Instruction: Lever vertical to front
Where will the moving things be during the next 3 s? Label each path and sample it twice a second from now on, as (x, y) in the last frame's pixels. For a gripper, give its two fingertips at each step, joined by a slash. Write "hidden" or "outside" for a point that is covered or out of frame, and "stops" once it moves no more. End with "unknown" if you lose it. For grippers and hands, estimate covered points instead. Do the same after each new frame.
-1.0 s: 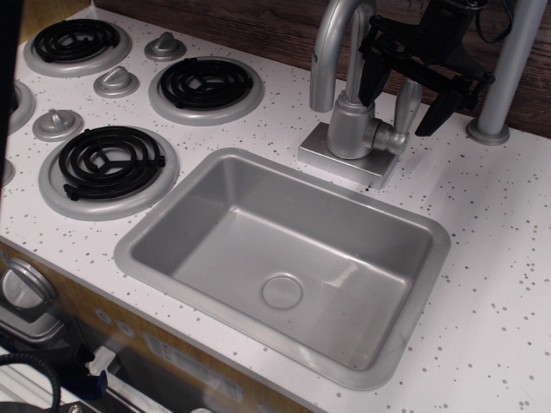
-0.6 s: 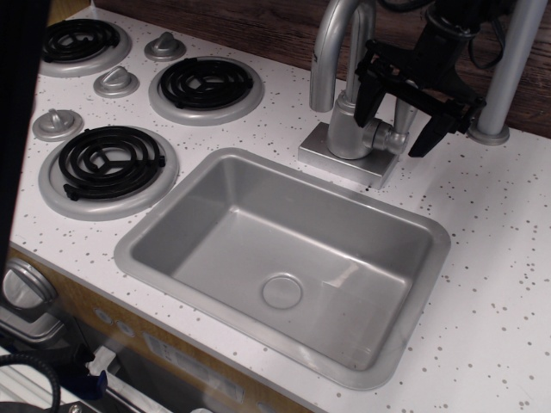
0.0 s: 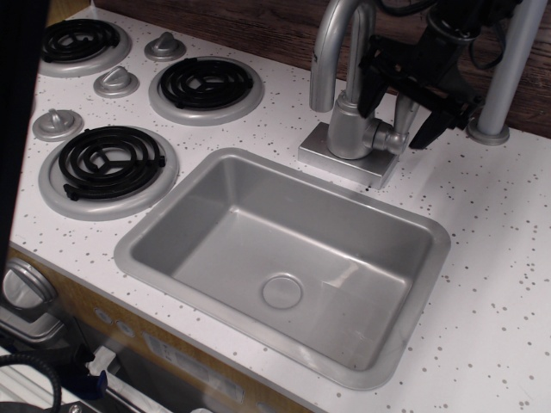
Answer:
silver faucet lever: (403, 117) (403, 117) (403, 117) (400, 121) (392, 136) (387, 152) (384, 163)
black robot gripper: (363, 116)/(413, 147) (374, 95)/(422, 127) (385, 82)/(430, 113) (390, 100)/(414, 116) (372, 134)/(398, 148) (365, 162)/(391, 174) (361, 176)/(388, 188)

